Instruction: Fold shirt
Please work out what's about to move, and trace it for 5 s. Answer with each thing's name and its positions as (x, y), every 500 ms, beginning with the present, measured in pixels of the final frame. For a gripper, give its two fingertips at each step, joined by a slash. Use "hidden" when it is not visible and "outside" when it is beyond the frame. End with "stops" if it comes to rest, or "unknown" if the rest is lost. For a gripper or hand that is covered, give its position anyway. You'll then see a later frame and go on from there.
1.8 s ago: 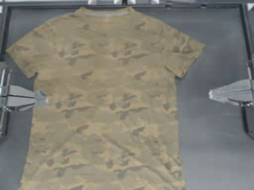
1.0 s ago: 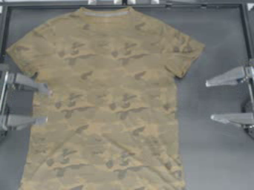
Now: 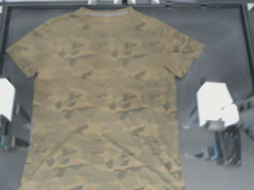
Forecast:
camouflage T-shirt: (105, 101) (105, 101) (105, 101) (105, 101) (105, 101) (105, 101) (105, 101) (105, 101) (105, 102) (105, 104) (104, 108)
robot's left gripper: (34, 122)/(29, 154) (30, 148)/(26, 181) (31, 167)/outside (33, 174)/outside (34, 179)/outside (34, 178)/outside (34, 179)/outside (32, 187)/outside outside outside outside
robot's right gripper: (187, 157)/(183, 122) (175, 189)/(177, 153) outside/(168, 168) outside/(168, 170) outside/(165, 177) outside/(166, 175) outside/(166, 175) outside/(167, 181) outside outside outside

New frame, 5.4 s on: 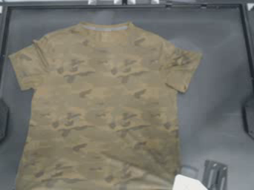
camouflage T-shirt: (103, 110) (104, 97) (104, 84) (104, 78) (104, 72) (105, 69) (106, 66) (106, 63) (106, 64) stops
robot's left gripper: outside (11, 163)/(11, 165) (12, 119)/(12, 121) (17, 82)/(18, 84) (21, 52)/(22, 54) (24, 28)/(26, 30) (27, 19)/(29, 21) (36, 19)/(37, 21) (36, 18)/(46, 29) (34, 12)/(55, 30) (26, 25)/(50, 38)
robot's right gripper: outside/(178, 188) (180, 150)/(180, 147) (181, 109)/(182, 107) (181, 74)/(182, 72) (181, 47)/(182, 46) (178, 27)/(180, 25) (173, 16)/(175, 14) (172, 15)/(174, 14) (168, 24)/(173, 20) (157, 28)/(174, 13) (161, 36)/(181, 24)

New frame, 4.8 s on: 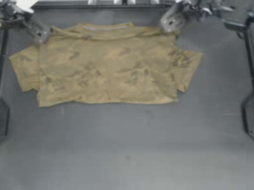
robot's left gripper: (34, 14)/(56, 31) (16, 34)/(42, 46) (11, 48)/(37, 59) (12, 55)/(37, 64) (12, 60)/(38, 67) (16, 59)/(40, 65) (15, 62)/(40, 67) (18, 64)/(40, 68) (30, 67)/(31, 67) (31, 64)/(33, 64) (30, 57)/(32, 58)
robot's right gripper: (155, 25)/(174, 11) (167, 45)/(188, 35) (174, 58)/(195, 48) (178, 61)/(200, 53) (179, 62)/(201, 55) (179, 62)/(201, 54) (179, 61)/(201, 53) (179, 61)/(201, 53) (178, 61)/(200, 53) (177, 64)/(198, 56) (174, 70)/(195, 62)

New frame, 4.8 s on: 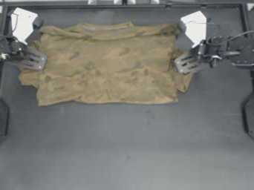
camouflage T-shirt: (106, 65) (106, 65) (106, 65) (107, 64) (108, 63) (110, 63) stops
robot's left gripper: (31, 59)/(32, 59) (29, 56)/(30, 57) (31, 55)/(33, 56) (42, 49)/(44, 49) (65, 47)/(66, 47) (88, 51)/(89, 52) (99, 56)/(100, 56) (103, 60)/(108, 63) (99, 55)/(117, 67) (96, 44)/(114, 58) (78, 41)/(95, 61)
robot's right gripper: (175, 68)/(196, 60) (174, 72)/(191, 65) (181, 69)/(183, 68) (167, 57)/(169, 56) (149, 48)/(151, 47) (134, 51)/(135, 50) (128, 56)/(129, 56) (127, 58)/(128, 57) (118, 62)/(136, 51) (119, 57)/(137, 46) (125, 59)/(143, 43)

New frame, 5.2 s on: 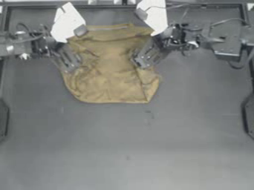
robot's left gripper: (67, 37)/(85, 58) (48, 26)/(68, 44) (51, 33)/(71, 47) (52, 34)/(71, 47) (62, 40)/(63, 41) (78, 31)/(79, 32) (95, 33)/(96, 34) (93, 30)/(109, 46) (89, 24)/(105, 42) (86, 11)/(103, 31) (80, 18)/(97, 40)
robot's right gripper: (129, 60)/(146, 44) (135, 55)/(153, 38) (136, 53)/(154, 37) (135, 53)/(153, 37) (135, 54)/(153, 37) (135, 55)/(152, 38) (136, 55)/(154, 38) (138, 56)/(155, 39) (137, 56)/(155, 39) (145, 51)/(164, 36) (157, 39)/(177, 28)

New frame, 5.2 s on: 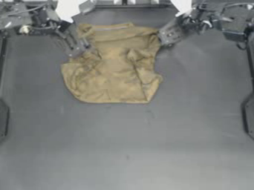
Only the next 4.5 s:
robot's left gripper: (77, 21)/(94, 44) (74, 26)/(91, 49) (75, 28)/(91, 51) (74, 29)/(90, 53) (73, 30)/(90, 53) (69, 30)/(85, 54) (68, 32)/(84, 55) (66, 29)/(83, 53) (71, 35)/(82, 64) (73, 55)/(77, 85)
robot's right gripper: (154, 39)/(175, 29) (155, 35)/(175, 27) (155, 36)/(174, 28) (160, 36)/(162, 35) (142, 30)/(143, 30) (127, 37)/(128, 37) (113, 45)/(127, 36) (111, 39)/(129, 27) (125, 50)/(137, 28) (138, 81)/(138, 54)

